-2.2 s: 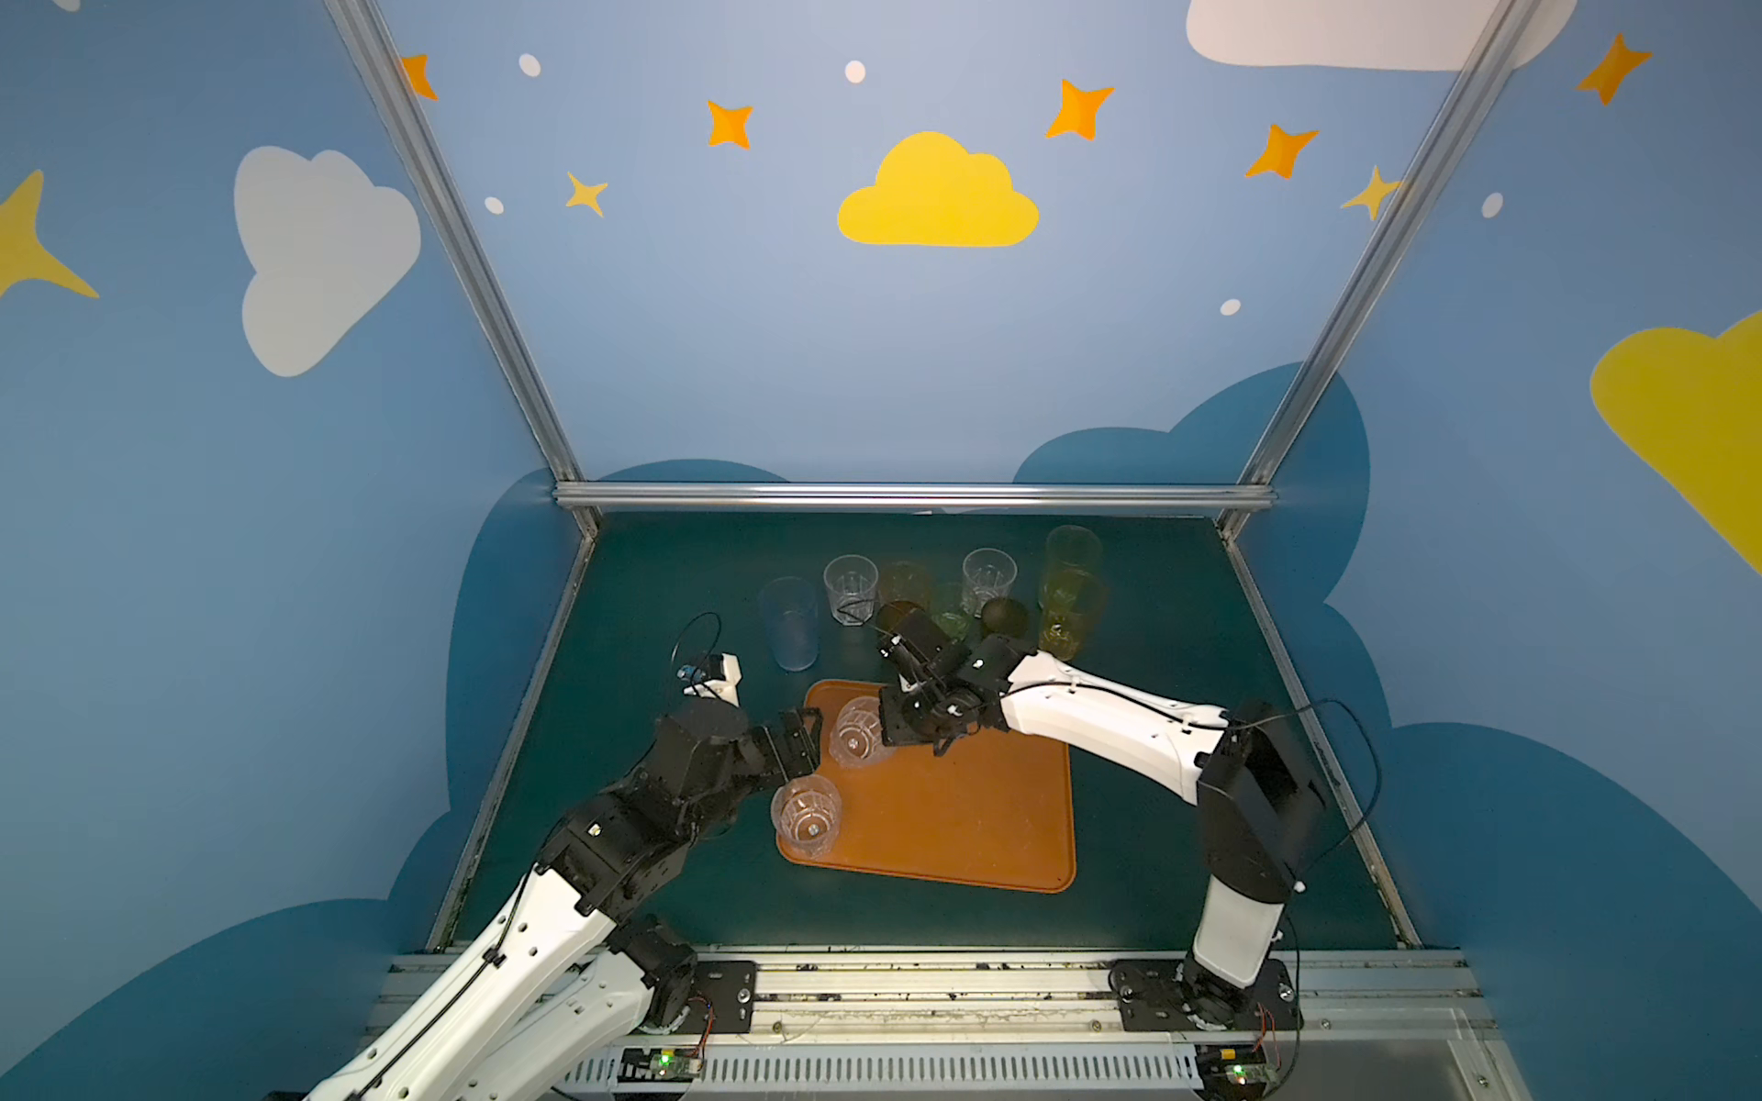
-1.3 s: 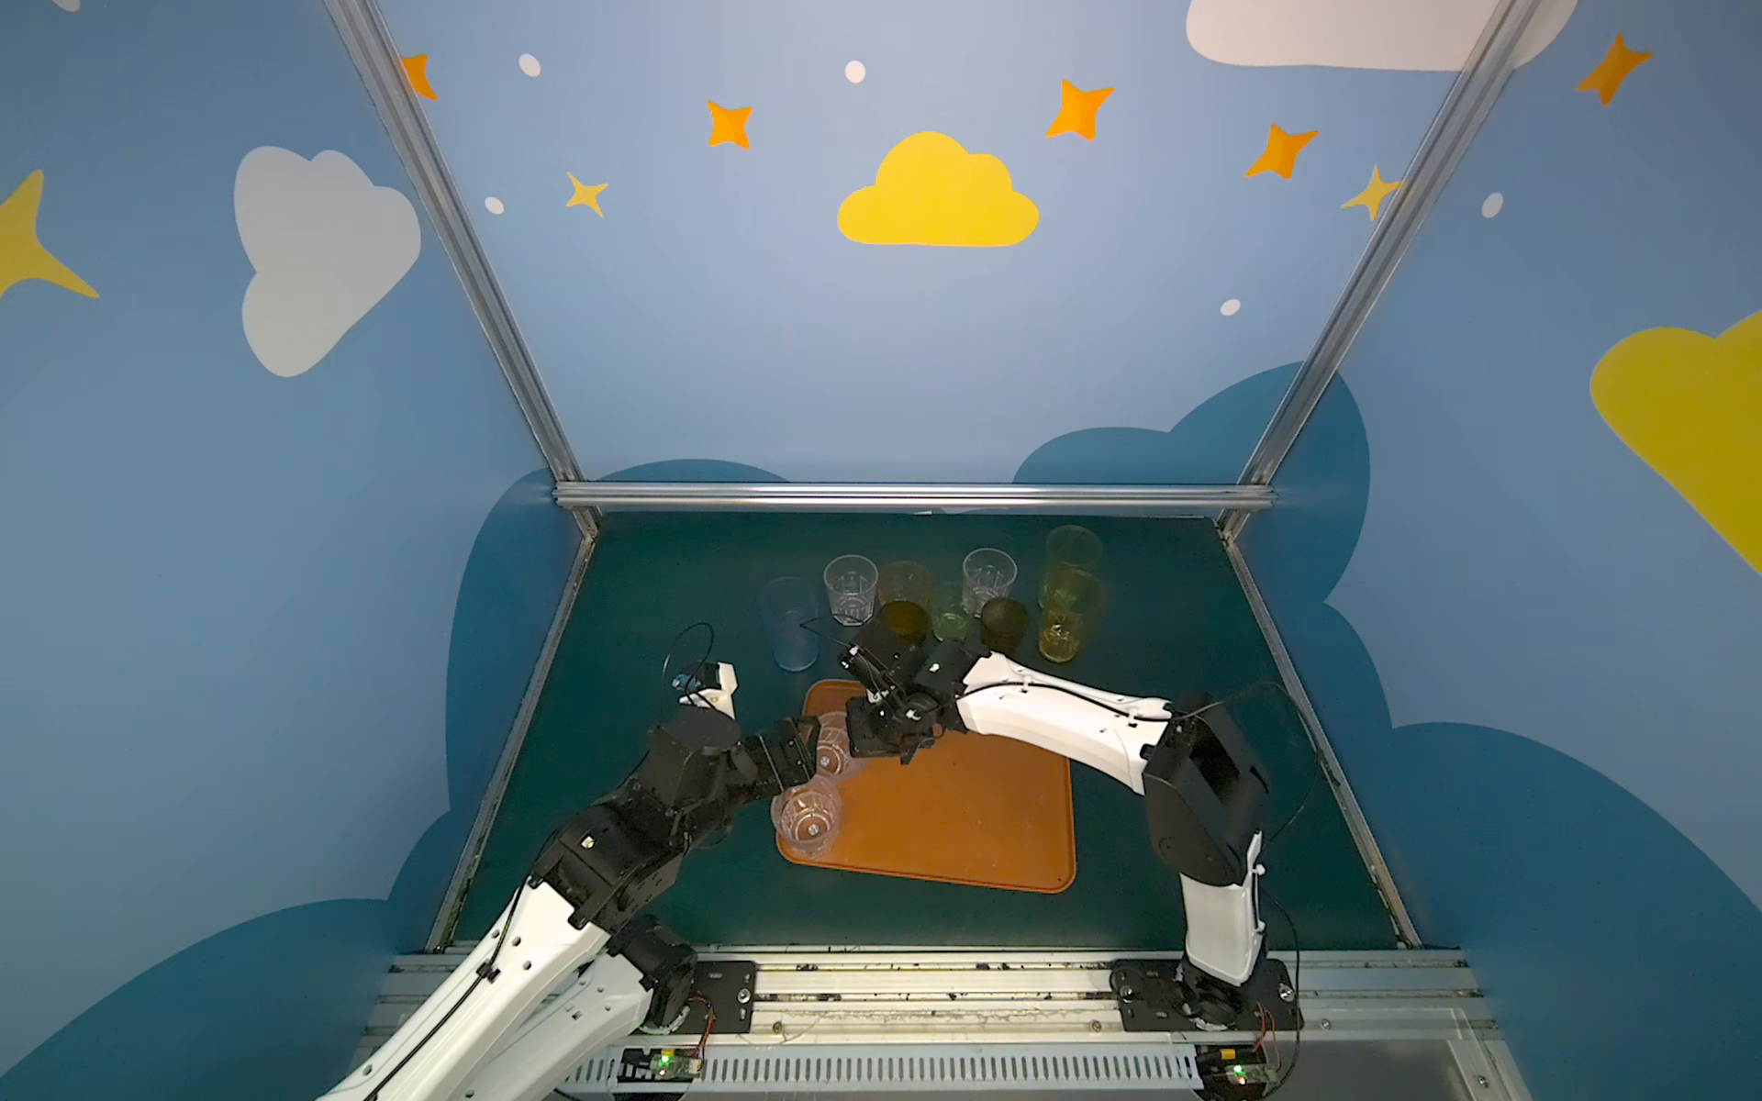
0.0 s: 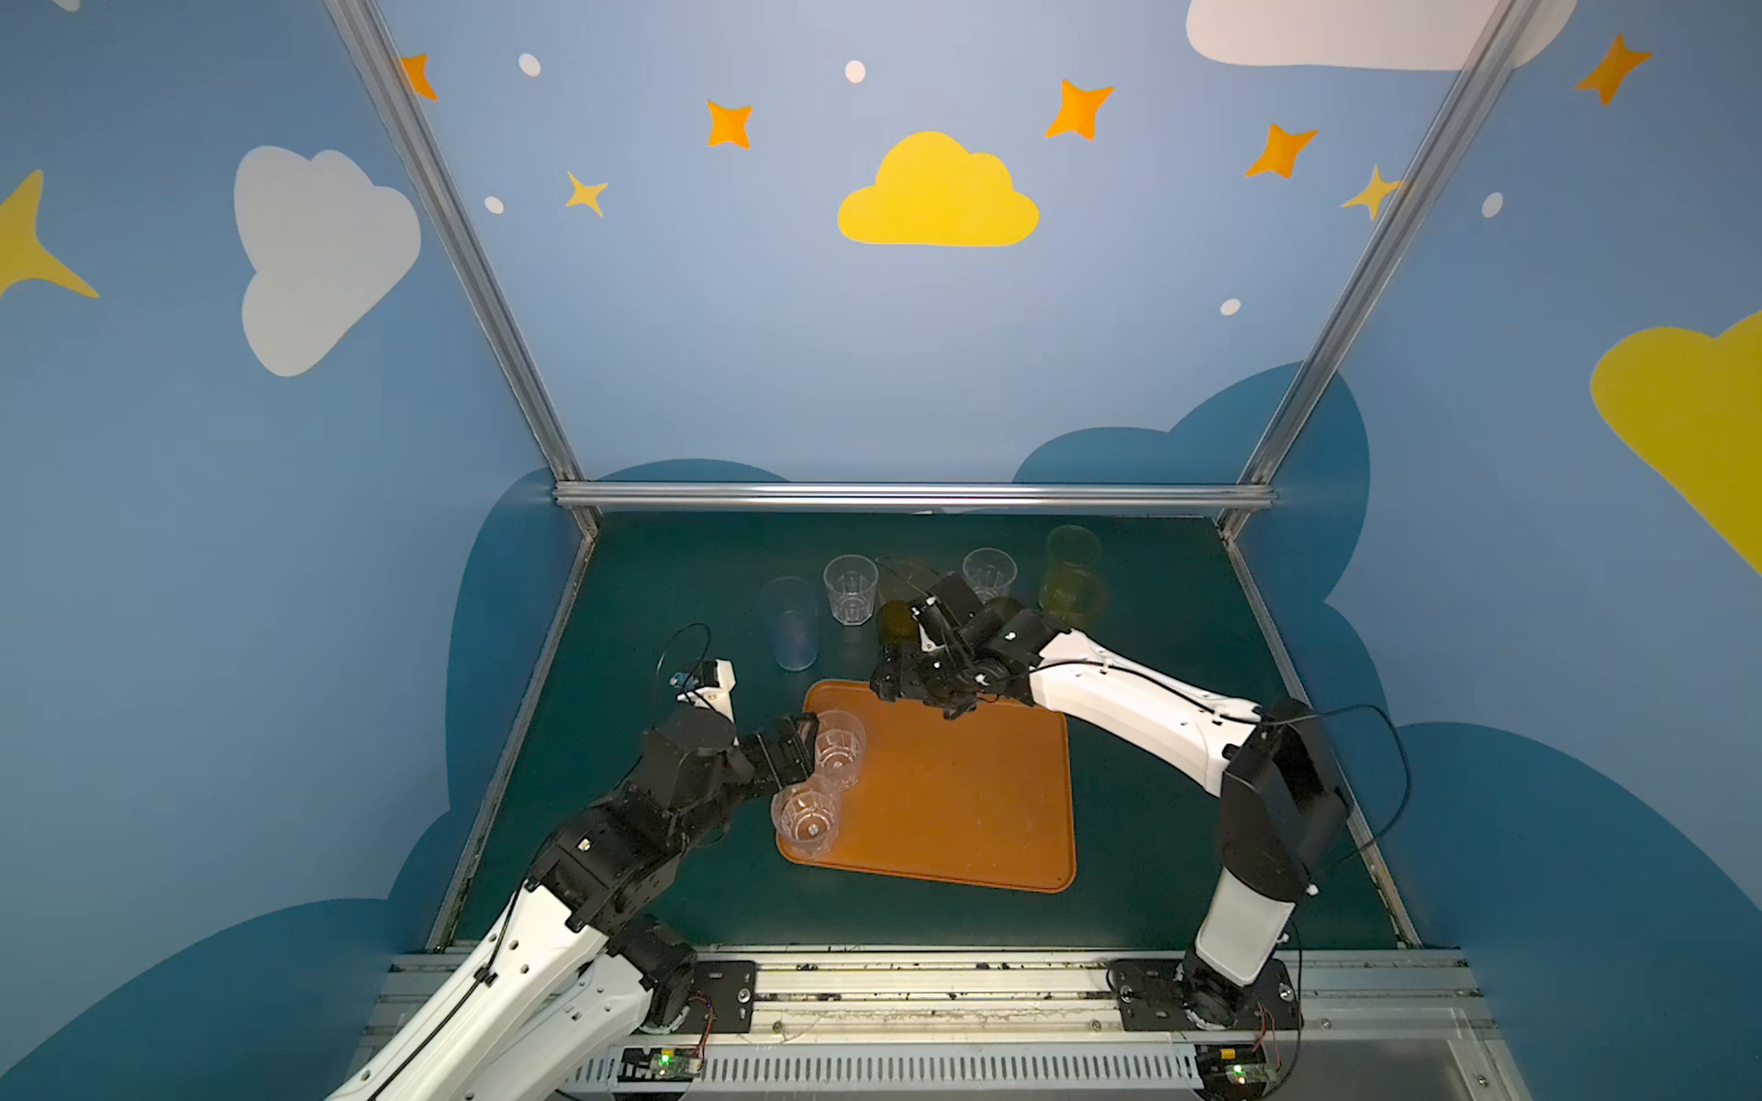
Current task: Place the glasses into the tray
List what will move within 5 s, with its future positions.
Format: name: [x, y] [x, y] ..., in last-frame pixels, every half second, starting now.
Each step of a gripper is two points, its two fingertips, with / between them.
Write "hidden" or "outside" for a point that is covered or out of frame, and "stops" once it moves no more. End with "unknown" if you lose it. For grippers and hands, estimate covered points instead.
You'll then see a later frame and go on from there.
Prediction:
robot's left gripper: [748, 731]/[816, 720] [783, 685]/[851, 676] [828, 649]/[894, 642] [850, 636]/[913, 626] [866, 625]/[911, 615] [869, 629]/[899, 624] [861, 626]/[890, 622] [858, 621]/[883, 618] [862, 619]/[878, 618] stops
robot's right gripper: [874, 682]/[926, 689] [942, 677]/[992, 690] [1020, 661]/[1068, 675] [1048, 677]/[1095, 690] [1044, 684]/[1089, 698] [1041, 687]/[1087, 703] [1038, 701]/[1083, 716] [1037, 708]/[1081, 725] stops

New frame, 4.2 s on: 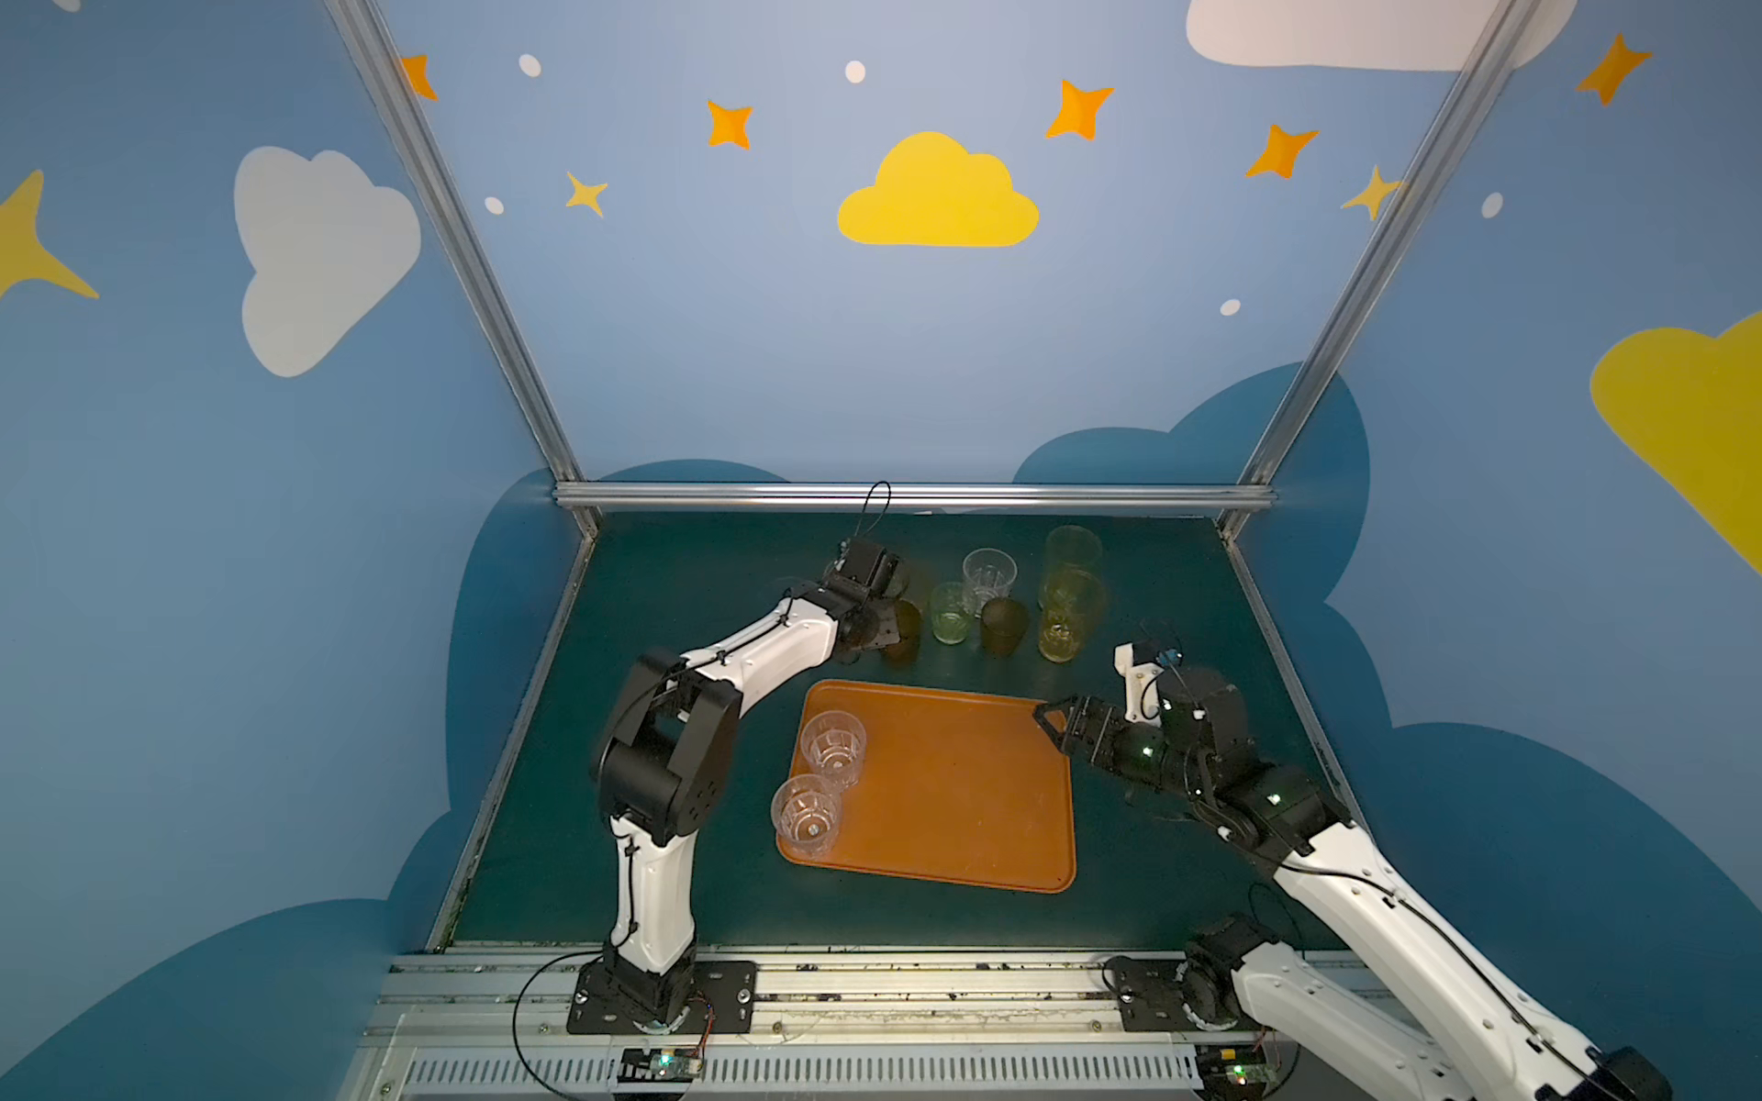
dark amber glass: [900, 630] [898, 629] [896, 628] [895, 628] [892, 632] [887, 645] [880, 670] [871, 692] [890, 706] [894, 723] [895, 762]
robot's left gripper: [866, 622]/[876, 621] [872, 622]/[872, 622] [868, 623]/[868, 623] [864, 617]/[864, 617] [859, 628]/[859, 628] [853, 641]/[854, 641] [846, 664]/[847, 664] [839, 685]/[839, 685] [858, 694]/[858, 694] [862, 708]/[863, 708] [862, 746]/[863, 746]

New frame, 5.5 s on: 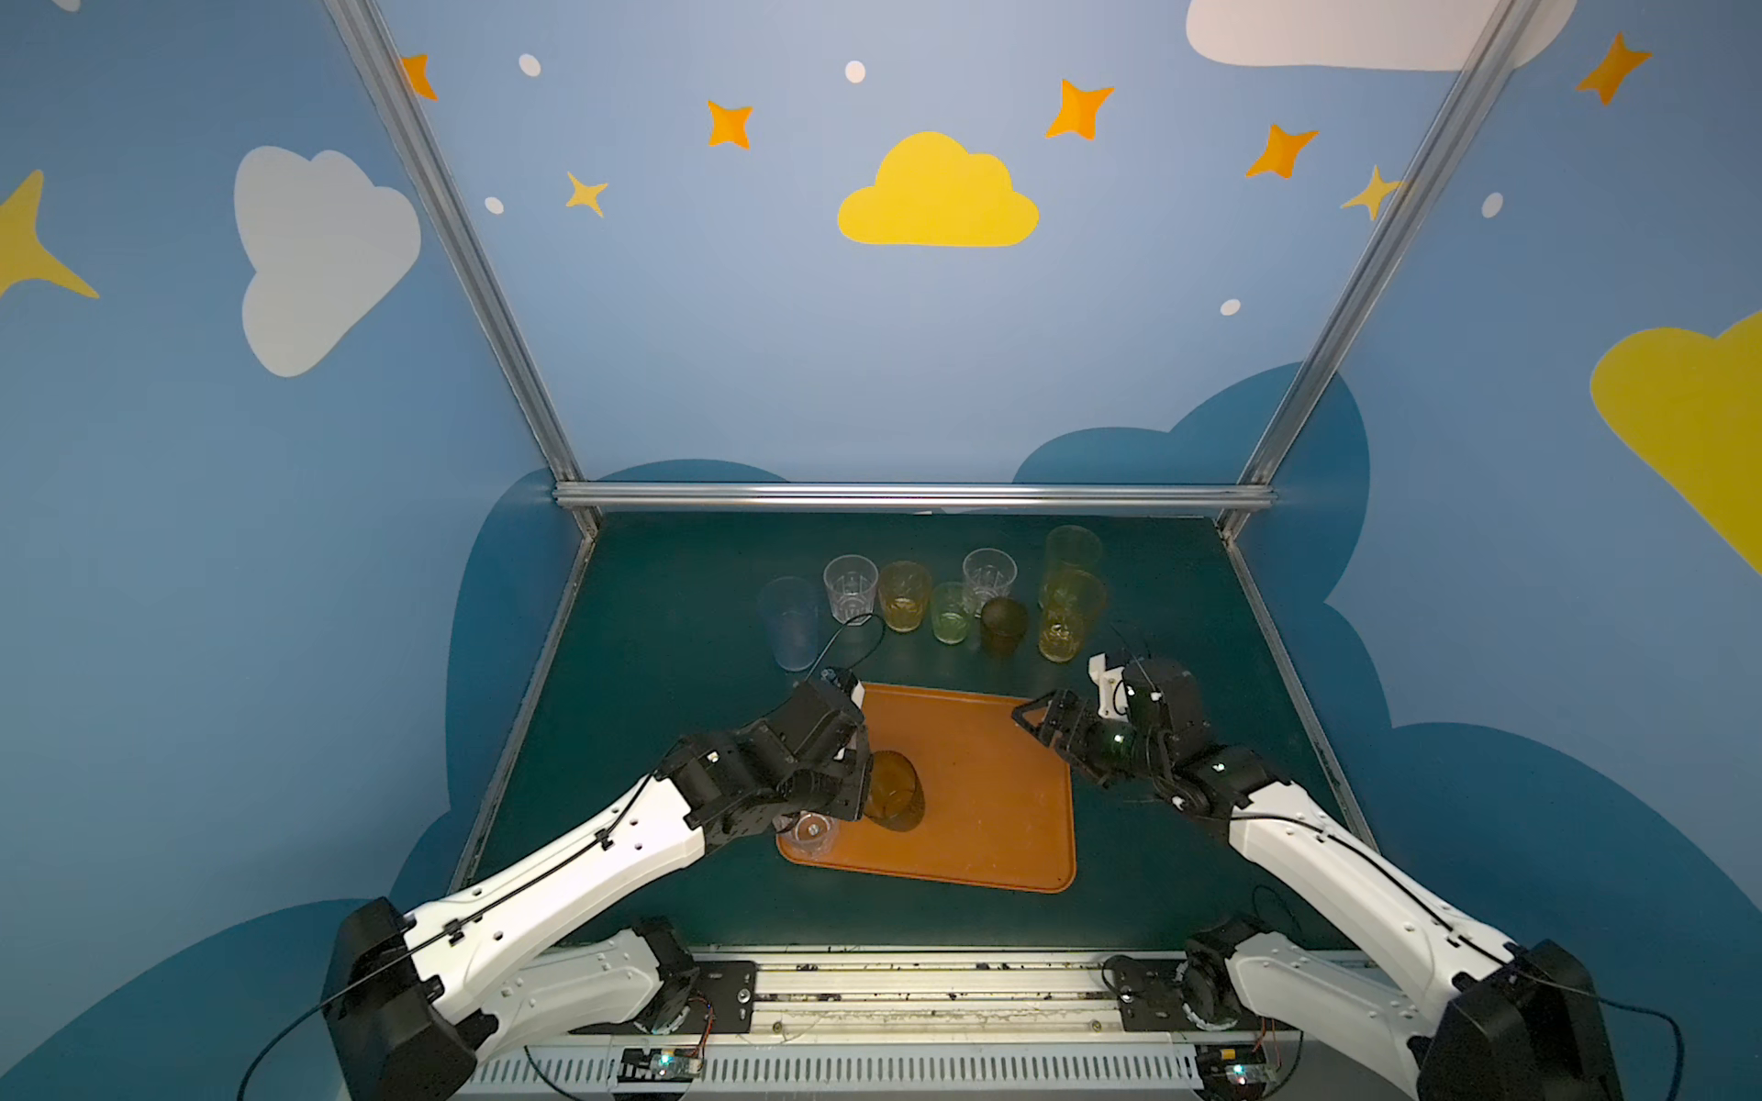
dark amber glass: [889, 790] [884, 806] [876, 816] stops
robot's left gripper: [862, 774]/[862, 774] [858, 789]/[858, 789] [849, 798]/[850, 798] [843, 799]/[857, 805] [843, 790]/[868, 800] [826, 757]/[897, 780] [822, 683]/[892, 681] [827, 673]/[894, 671] [828, 686]/[895, 686] stops
robot's right gripper: [1017, 712]/[1053, 741] [1016, 712]/[1053, 741] [1015, 713]/[1052, 743] [1013, 715]/[1051, 745] [1013, 715]/[1050, 745] [1018, 716]/[1056, 745] [996, 661]/[1033, 688] [965, 609]/[998, 616] [975, 627]/[996, 626] stops

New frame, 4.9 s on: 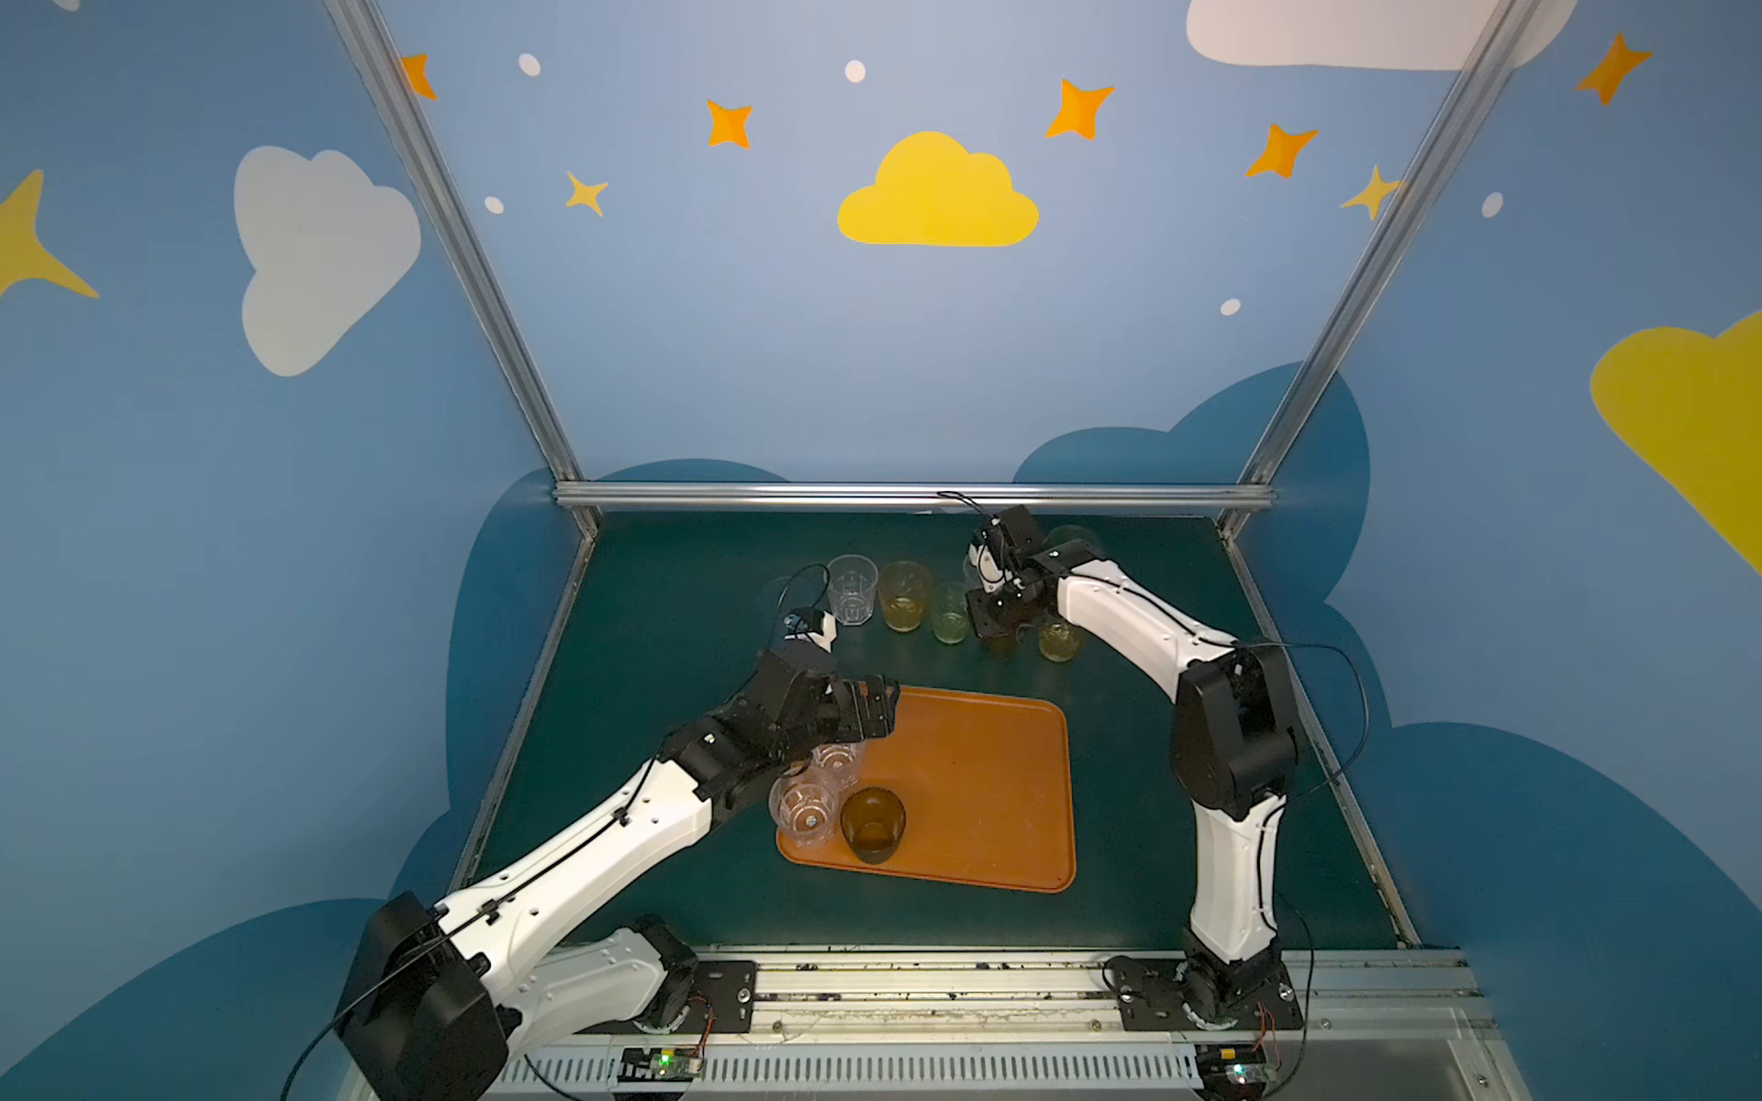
dark amber glass: [1002, 628] [1002, 628] [1002, 628] [1002, 628] [1002, 628] [1002, 628] [998, 620] [994, 625] [990, 658] [969, 702] [952, 715]
robot's left gripper: [830, 686]/[896, 687] [829, 687]/[895, 689] [829, 687]/[895, 689] [829, 687]/[896, 689] [830, 689]/[896, 691] [828, 691]/[894, 692] [821, 692]/[888, 692] [820, 693]/[887, 693] [804, 692]/[872, 689] [816, 706]/[881, 712] [846, 704]/[907, 722]
robot's right gripper: [976, 625]/[987, 623] [981, 627]/[989, 624] [981, 628]/[990, 626] [983, 630]/[987, 628] [983, 630]/[983, 630] [981, 633]/[981, 633] [980, 615]/[980, 615] [979, 615]/[979, 615] [978, 647]/[978, 647] [953, 692]/[953, 692] [938, 701]/[938, 701]

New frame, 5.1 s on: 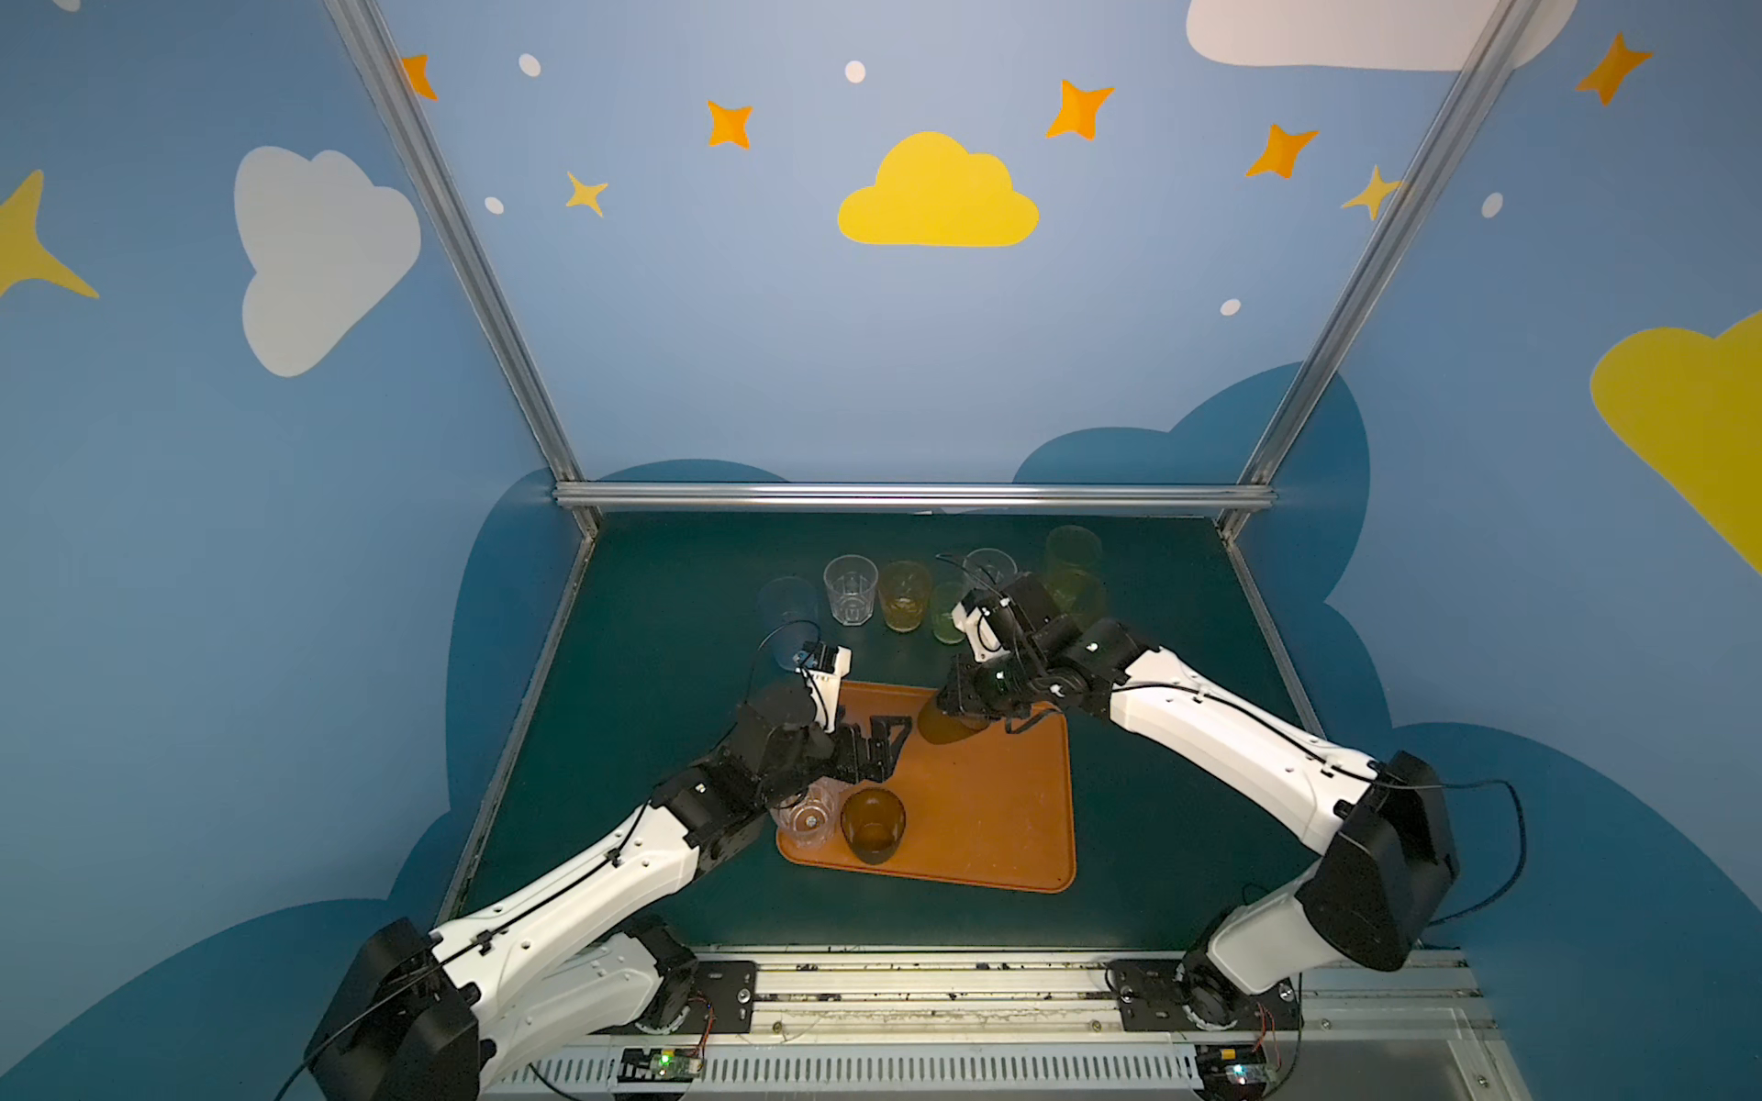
dark amber glass: [950, 716] [937, 735] [923, 754] [911, 765] stops
robot's left gripper: [850, 704]/[910, 723] [841, 704]/[901, 727] [826, 708]/[887, 732] [823, 708]/[885, 731] [820, 708]/[883, 730] stops
robot's right gripper: [936, 702]/[937, 702] [920, 720]/[920, 720] [905, 738]/[905, 738] [888, 753]/[888, 753] [878, 756]/[886, 757] [878, 757]/[885, 758] [879, 755]/[879, 755] [890, 754]/[890, 754] stops

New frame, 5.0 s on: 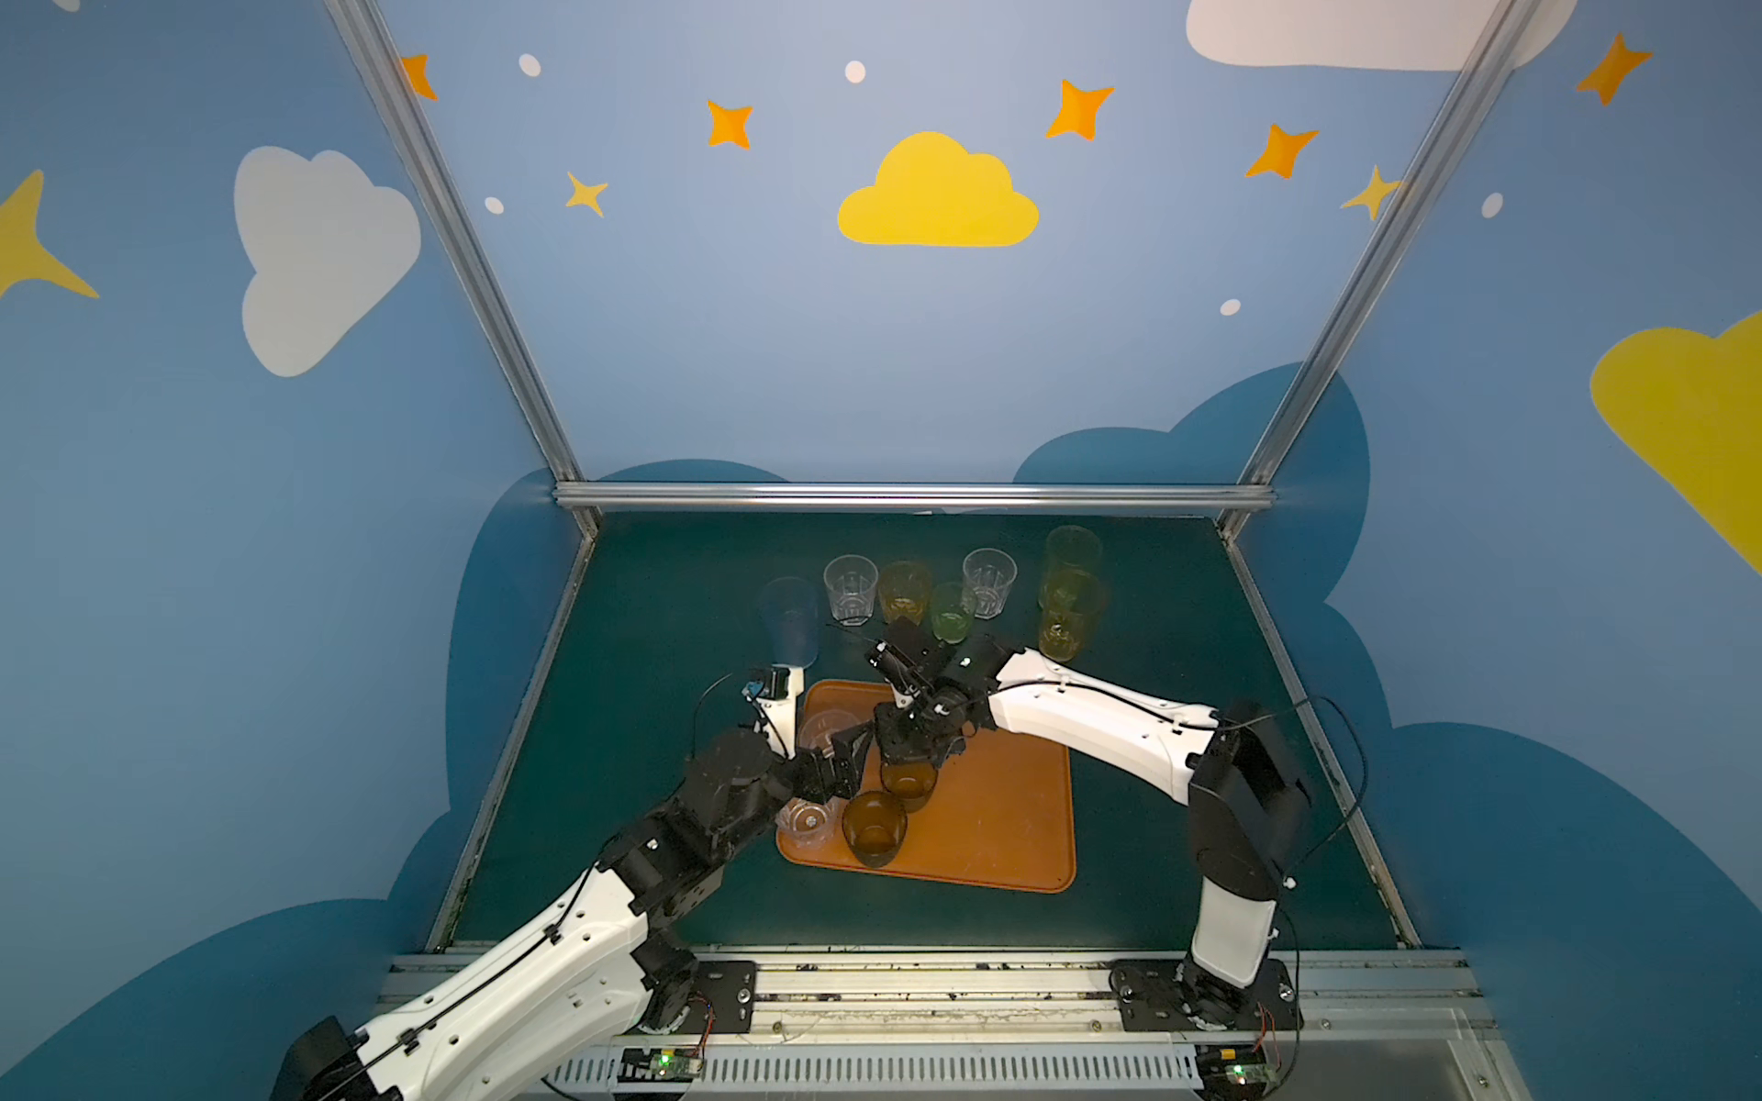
robot's left gripper: [807, 707]/[871, 727] [806, 707]/[870, 725] [812, 703]/[877, 719] [838, 668]/[906, 676] [865, 629]/[932, 630] [879, 603]/[926, 599] [876, 601]/[914, 594] [878, 594]/[907, 589] [872, 598]/[896, 593] stops
robot's right gripper: [881, 757]/[900, 755] [887, 747]/[906, 746] [920, 703]/[956, 704] [968, 697]/[1019, 697] [1005, 711]/[1058, 712] [1037, 732]/[1089, 735] [1052, 739]/[1103, 743] stops

